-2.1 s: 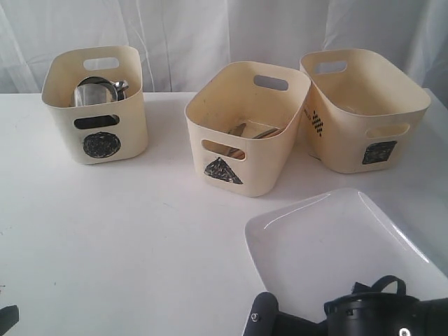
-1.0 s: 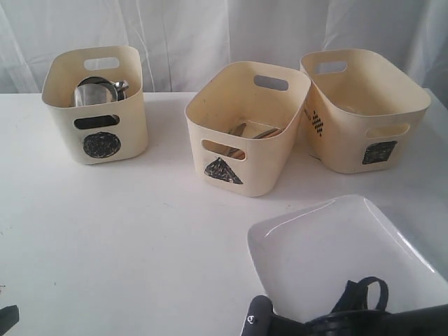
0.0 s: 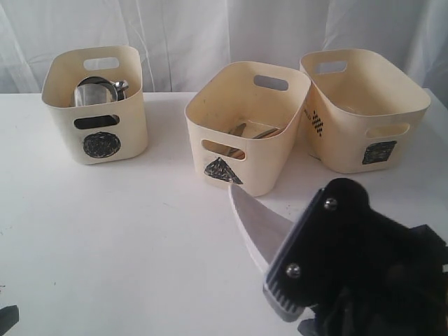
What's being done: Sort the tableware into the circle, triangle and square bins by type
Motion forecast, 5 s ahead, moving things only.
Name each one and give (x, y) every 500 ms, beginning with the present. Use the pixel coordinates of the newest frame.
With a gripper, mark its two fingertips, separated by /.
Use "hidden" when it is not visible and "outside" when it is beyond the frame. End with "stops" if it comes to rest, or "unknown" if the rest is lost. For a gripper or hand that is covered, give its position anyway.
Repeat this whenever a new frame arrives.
white square plate: (311, 270) (328, 262) (343, 209) (384, 137) (413, 67) (412, 36) (396, 37) (391, 37) (383, 43) (371, 48) (360, 59)
robot's right gripper: (311, 335)/(315, 328) (369, 305)/(372, 300) (386, 243)/(390, 238) (428, 149)/(433, 145) outside outside (379, 6)/(384, 0) outside outside (325, 9)/(329, 7) (325, 31)/(328, 29)

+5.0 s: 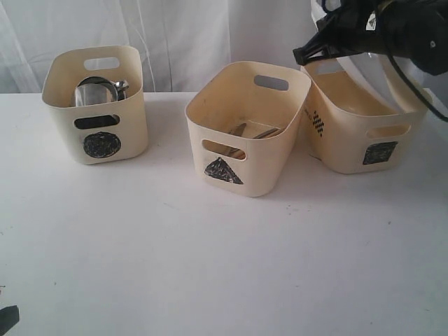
white square plate: (360, 59) (349, 73) (337, 91) stops
robot's right gripper: (325, 31)/(328, 29) (318, 46)/(321, 44) (312, 26)/(329, 18) outside outside outside outside outside outside stops

